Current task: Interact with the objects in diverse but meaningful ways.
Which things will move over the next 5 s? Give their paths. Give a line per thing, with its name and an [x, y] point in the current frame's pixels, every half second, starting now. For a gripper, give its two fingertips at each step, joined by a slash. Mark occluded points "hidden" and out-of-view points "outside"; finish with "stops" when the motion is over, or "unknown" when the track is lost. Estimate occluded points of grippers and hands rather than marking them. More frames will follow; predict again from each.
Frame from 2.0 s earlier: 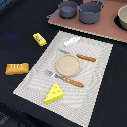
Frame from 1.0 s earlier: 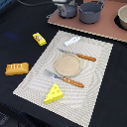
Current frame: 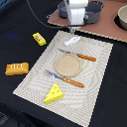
white toy fish: [73, 41] [73, 41] [73, 41] [73, 41] [73, 41] [75, 41] [79, 35] [72, 34] [59, 49] [46, 65] [36, 75]
gripper: [73, 30]/[70, 19] [73, 36]/[69, 26] [72, 42]/[69, 32] [71, 45]/[68, 35] [73, 46]/[70, 38] [72, 44]/[71, 42] [78, 37]/[78, 34] [70, 35]/[70, 32] [56, 46]/[56, 42] [38, 60]/[40, 56] [27, 74]/[29, 70]

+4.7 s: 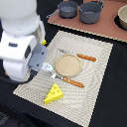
white toy fish: [41, 71] [33, 78] [32, 80] [33, 82] stops
gripper: [33, 66]/[35, 62] [25, 78]/[26, 73] [27, 83]/[26, 79] [28, 87]/[26, 77] [21, 83]/[18, 66] [16, 71]/[13, 54] [13, 69]/[14, 52] [16, 72]/[17, 56] [19, 73]/[19, 58] [18, 73]/[19, 58] [19, 71]/[19, 61]

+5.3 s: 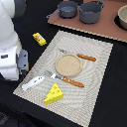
toy bread loaf: [17, 67] [29, 54] [41, 41] [53, 43] [63, 49] [69, 56] [70, 59] [71, 62] [71, 63] stops
gripper: [19, 70]/[19, 61] [25, 58]/[25, 49] [42, 41]/[41, 34] [55, 42]/[53, 35] [65, 49]/[63, 41] [73, 57]/[71, 49] [72, 61]/[71, 53] [74, 64]/[73, 54] [75, 57]/[76, 43] [62, 49]/[65, 36] [52, 45]/[55, 32]

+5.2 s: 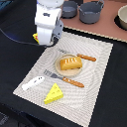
yellow toy butter pack: [39, 39] [39, 39] [39, 39] [39, 39] [39, 39] [39, 39] [40, 38] [43, 32] [49, 28] [60, 26] [70, 26]
gripper: [48, 43]/[52, 31] [41, 41]/[45, 29] [37, 40]/[47, 30] [35, 37]/[48, 31] [33, 38]/[47, 33] [32, 39]/[46, 35] [33, 39]/[45, 36] [37, 36]/[43, 35] [46, 24]/[53, 22] [57, 23]/[63, 21] [65, 25]/[71, 22]

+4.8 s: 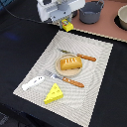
yellow toy butter pack: [66, 24] [75, 28] [81, 34] [83, 39] [84, 44] stops
gripper: [62, 24]/[68, 21] [70, 27]/[76, 25] [77, 33]/[83, 30] [81, 39]/[87, 36] [80, 39]/[87, 35] [75, 39]/[90, 33] [65, 42]/[83, 37] [55, 51]/[75, 47] [44, 62]/[65, 59] [46, 71]/[68, 68] [48, 80]/[63, 66]

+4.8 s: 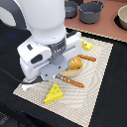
yellow cheese wedge: [54, 94] [54, 94] [54, 94] [54, 94] [54, 94] [54, 94] [54, 94] [54, 92] [54, 90] [52, 83] [46, 68]
gripper: [47, 77]/[66, 67] [50, 83]/[57, 66] [49, 88]/[48, 71] [52, 89]/[42, 74] [55, 97]/[45, 80] [57, 101]/[47, 84] [56, 101]/[47, 84] [55, 99]/[48, 87] [54, 96]/[51, 89] [53, 90]/[49, 82] [46, 74]/[41, 66]

